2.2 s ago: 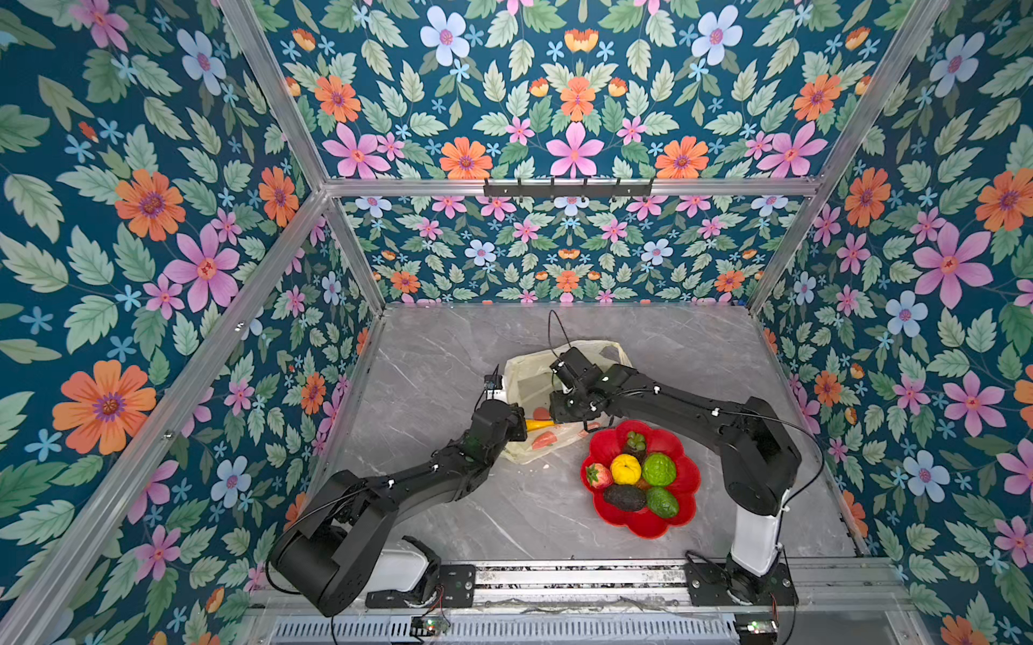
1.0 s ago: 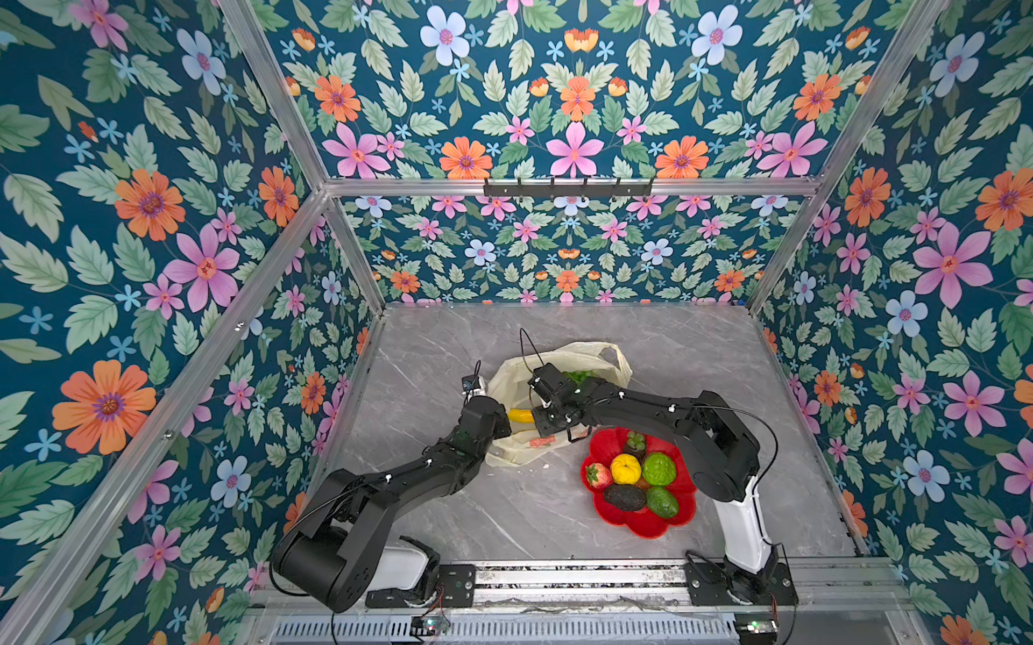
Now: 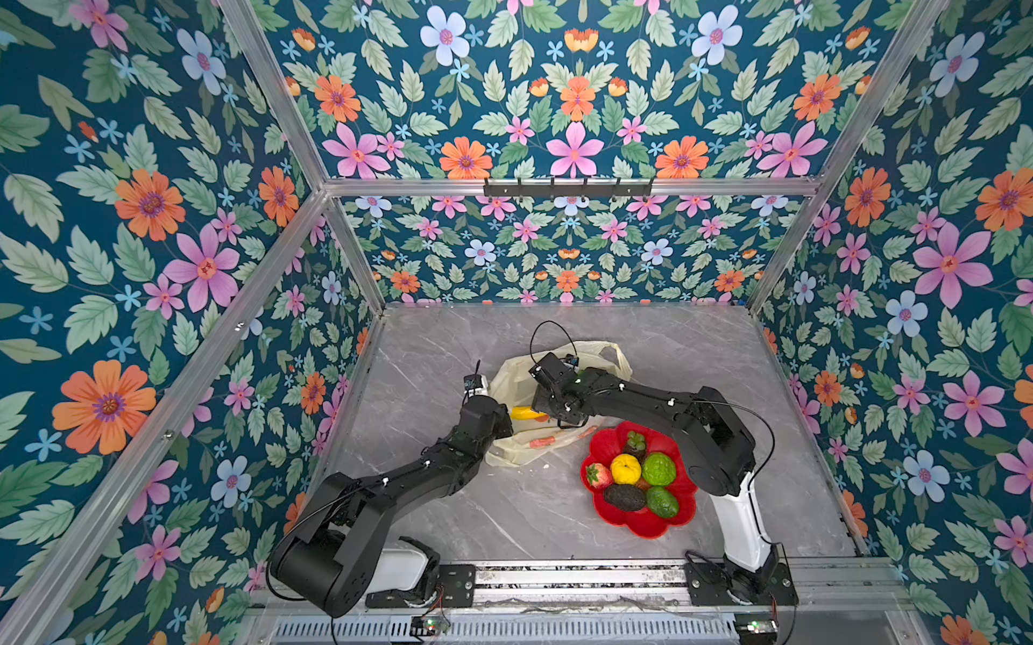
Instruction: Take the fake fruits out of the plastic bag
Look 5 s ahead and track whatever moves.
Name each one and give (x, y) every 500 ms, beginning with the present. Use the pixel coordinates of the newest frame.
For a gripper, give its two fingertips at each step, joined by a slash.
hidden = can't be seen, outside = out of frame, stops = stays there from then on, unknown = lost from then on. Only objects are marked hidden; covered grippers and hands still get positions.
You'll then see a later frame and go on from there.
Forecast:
yellow banana: (539, 411) (542, 411) (548, 414) (550, 414) (547, 412) (551, 403) (583, 413) (616, 422) (652, 452) (675, 476) (679, 482)
robot's right gripper: (539, 401)/(565, 410) (547, 399)/(567, 408) (556, 401)/(571, 407) (555, 404)/(565, 407) (548, 400)/(558, 404) (551, 375)/(561, 377) (570, 367)/(581, 368) (612, 398)/(624, 397) (657, 435)/(671, 434) (678, 462)/(691, 462) (678, 467)/(691, 469)

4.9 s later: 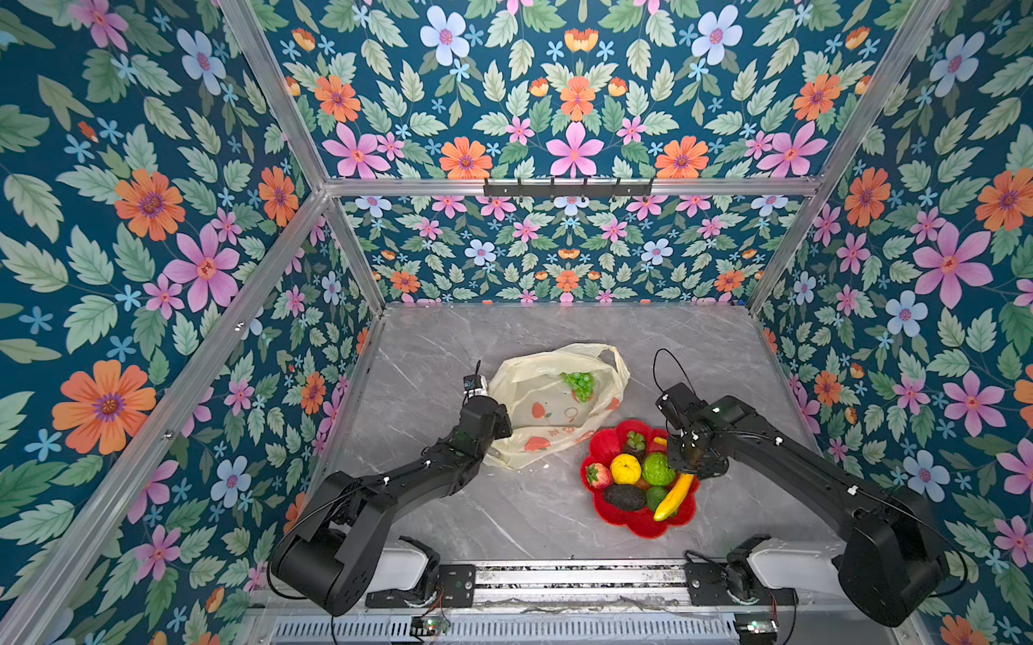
robot's right gripper: (679, 467)/(692, 469) (677, 469)/(692, 471) (676, 469)/(694, 472) (680, 473)/(693, 475) (676, 464)/(695, 467) (655, 436)/(675, 437) (586, 391)/(604, 389) (567, 387)/(578, 384) (572, 387)/(581, 384) stops

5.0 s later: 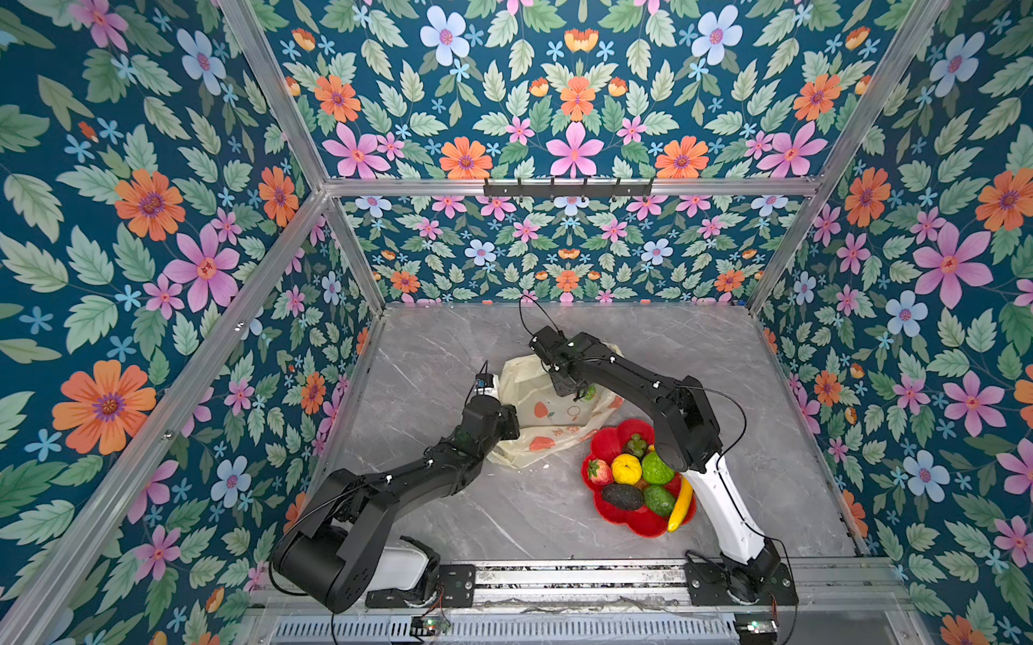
green grape bunch: (583, 387) (581, 390) (568, 399) (566, 402) (582, 402) (608, 416) (618, 438) (604, 443) (615, 442) stops
robot's right gripper: (578, 381)/(579, 381) (578, 380)/(580, 379) (566, 377)/(568, 376) (561, 375)/(563, 374) (582, 367)/(584, 367) (617, 378)/(618, 377) (622, 410)/(624, 410) (615, 417)/(617, 417) (629, 428)/(631, 428) (640, 425)/(641, 425) (653, 436)/(655, 436)

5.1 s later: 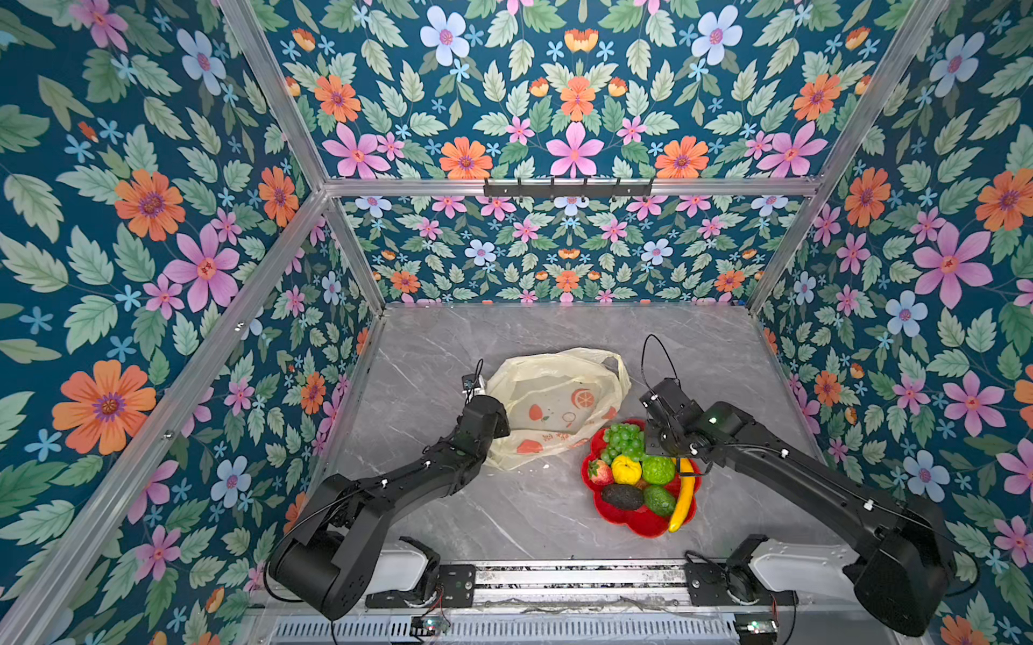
yellow banana: (683, 487) (683, 487) (683, 487) (683, 487) (683, 487) (683, 487) (683, 487) (683, 487) (674, 481) (662, 474) (634, 455)
green grape bunch: (623, 440) (625, 443) (627, 445) (625, 446) (616, 447) (605, 453) (605, 453) (605, 453) (598, 449) (589, 443) (563, 428)
cream plastic bag: (555, 406) (555, 406) (555, 406) (556, 404) (558, 398) (562, 392) (580, 367) (603, 335) stops
red flower-shaped bowl: (641, 477) (641, 477) (641, 477) (641, 477) (641, 477) (641, 477) (641, 477) (641, 477) (632, 472) (622, 466) (595, 448)
round yellow fruit: (626, 469) (626, 469) (626, 469) (626, 469) (626, 469) (626, 469) (626, 469) (626, 469) (619, 465) (610, 459) (584, 443)
bumpy light green fruit: (659, 469) (659, 469) (659, 469) (659, 469) (659, 469) (659, 469) (659, 469) (659, 469) (651, 464) (641, 458) (613, 440)
dark avocado: (625, 497) (625, 497) (625, 497) (625, 497) (625, 497) (625, 497) (625, 497) (625, 497) (616, 491) (606, 485) (580, 467)
green avocado: (659, 500) (659, 500) (659, 500) (659, 500) (659, 500) (659, 500) (659, 500) (659, 500) (651, 495) (641, 488) (614, 469)
dark mangosteen with green top: hidden hidden hidden hidden hidden hidden (636, 447) (636, 447) (629, 442) (620, 437) (593, 420)
robot's left gripper: (492, 407)/(492, 407) (492, 409)/(492, 409) (492, 408)/(492, 408) (493, 405)/(493, 405) (494, 402)/(494, 402) (498, 392)/(498, 392) (521, 355)/(521, 355) (549, 321)/(551, 321) (531, 324)/(561, 325) (488, 384)/(523, 381) (457, 418)/(494, 411)
robot's right gripper: (655, 440)/(657, 441) (652, 462)/(653, 462) (655, 469)/(657, 469) (643, 456)/(664, 457) (619, 447)/(631, 447) (618, 447)/(633, 447) (653, 440)/(681, 443) (678, 467)/(716, 491) (664, 482)/(699, 511) (643, 471)/(675, 500) (612, 450)/(643, 476)

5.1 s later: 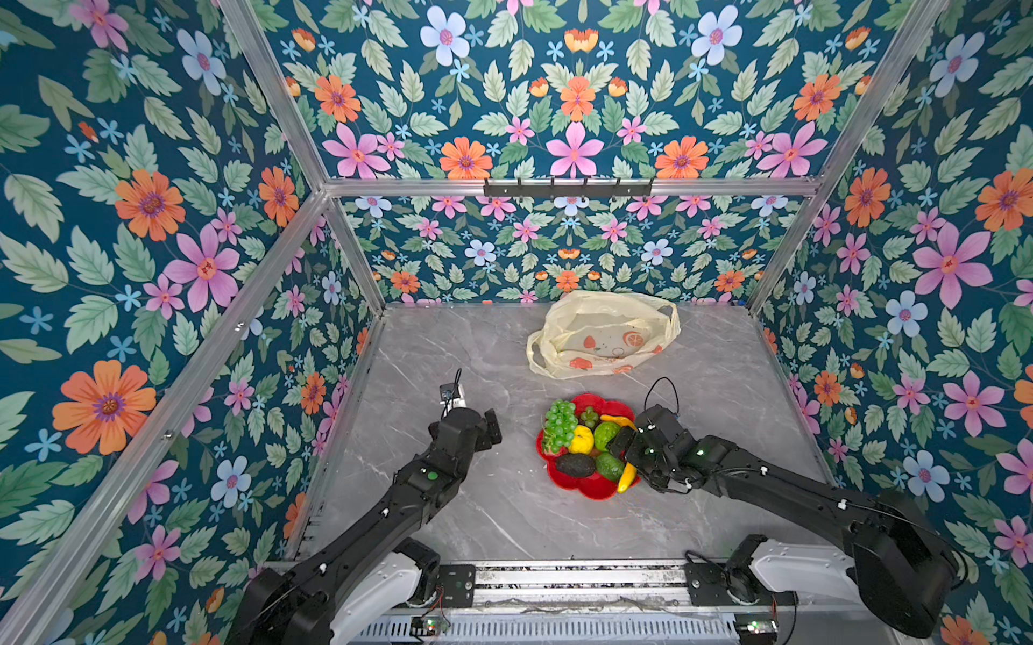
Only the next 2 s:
robot's left gripper: (455, 420)/(492, 413) (448, 422)/(488, 413) (408, 407)/(448, 389) (394, 412)/(433, 400) (398, 397)/(438, 388)
robot's right gripper: (607, 447)/(639, 472) (603, 442)/(636, 464) (669, 413)/(711, 425) (688, 414)/(729, 418) (685, 397)/(723, 400)

